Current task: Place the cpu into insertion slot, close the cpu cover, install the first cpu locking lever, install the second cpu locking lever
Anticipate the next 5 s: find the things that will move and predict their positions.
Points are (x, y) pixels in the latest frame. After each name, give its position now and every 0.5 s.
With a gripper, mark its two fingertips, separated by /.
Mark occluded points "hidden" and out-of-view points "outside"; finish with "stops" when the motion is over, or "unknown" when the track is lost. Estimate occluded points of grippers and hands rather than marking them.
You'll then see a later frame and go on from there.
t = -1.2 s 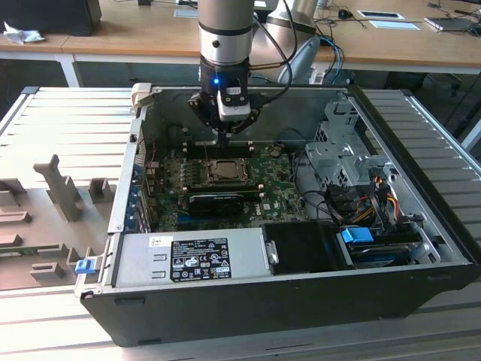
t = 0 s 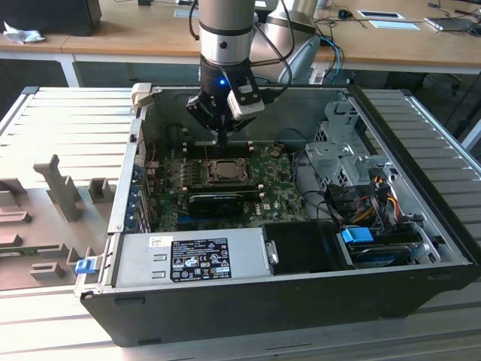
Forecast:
gripper: (224, 151)/(224, 151) (223, 151)/(223, 151) (223, 151)/(223, 151) (222, 151)/(221, 151) (211, 152)/(211, 152) (204, 153)/(203, 153) (200, 151)/(199, 151) (199, 148)/(199, 148) stops

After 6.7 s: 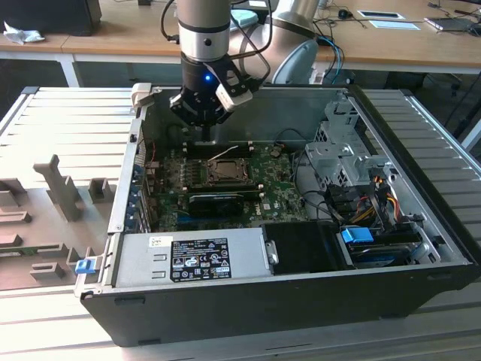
gripper: (207, 146)/(206, 146) (207, 146)/(207, 146) (208, 146)/(208, 146) (209, 146)/(209, 146) (210, 146)/(209, 146) (211, 146)/(210, 146) (212, 146)/(212, 146) (213, 146)/(212, 146) (213, 147)/(212, 147) (213, 147)/(213, 147) (215, 151)/(215, 151)

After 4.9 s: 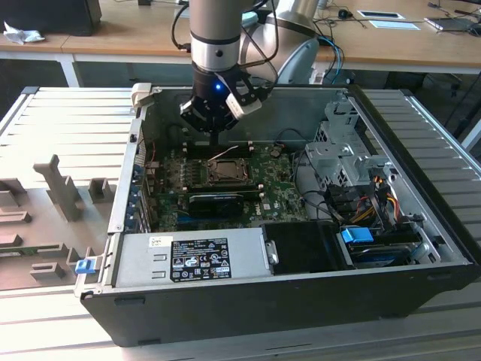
gripper: (215, 150)/(214, 150) (219, 153)/(219, 153) (222, 153)/(221, 154) (223, 155)/(223, 155) (225, 154)/(225, 154) (228, 153)/(228, 153) (231, 155)/(231, 155) (233, 156)/(233, 156) (234, 158)/(233, 158) stops

